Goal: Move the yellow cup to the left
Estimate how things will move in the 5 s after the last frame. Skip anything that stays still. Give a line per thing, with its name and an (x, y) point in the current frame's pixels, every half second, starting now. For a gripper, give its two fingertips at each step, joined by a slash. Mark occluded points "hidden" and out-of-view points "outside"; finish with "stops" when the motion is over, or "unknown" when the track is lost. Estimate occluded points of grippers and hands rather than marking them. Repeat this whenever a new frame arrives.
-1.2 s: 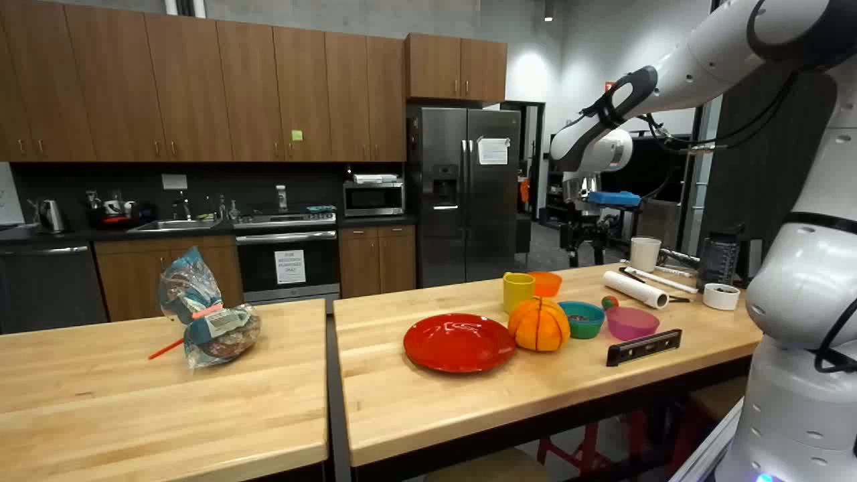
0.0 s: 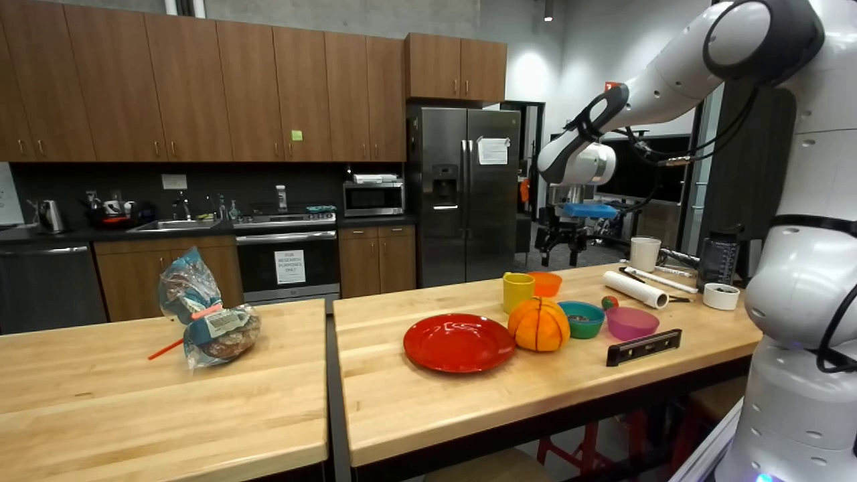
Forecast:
yellow cup: (518, 293) (518, 293) (518, 293) (518, 293) (518, 293) (518, 293) (520, 293) (515, 295) (501, 297) (474, 298) (448, 299)
gripper: (572, 268)/(546, 268) (561, 269)/(534, 270) (555, 269)/(530, 268) (550, 273)/(526, 273) (545, 277)/(522, 279) (541, 287)/(523, 290) (533, 293)/(529, 294) (527, 295)/(525, 295) (512, 298)/(510, 298) (488, 297)/(485, 297) (461, 298)/(458, 299)

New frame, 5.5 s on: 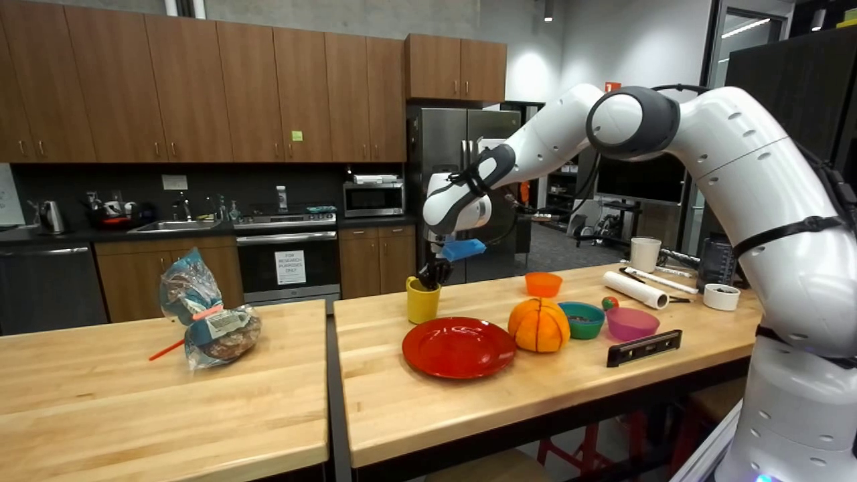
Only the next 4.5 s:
yellow cup: (423, 300) (412, 308) (400, 316) (389, 326) (383, 334) stops
gripper: (435, 298)/(433, 298) (422, 305)/(420, 306) (413, 311)/(410, 313) (401, 321)/(399, 322) (395, 329)/(393, 331) (404, 335)/(392, 343) (407, 308)/(388, 317) (423, 274)/(407, 279) (457, 260)/(442, 262) (490, 261)/(475, 261)

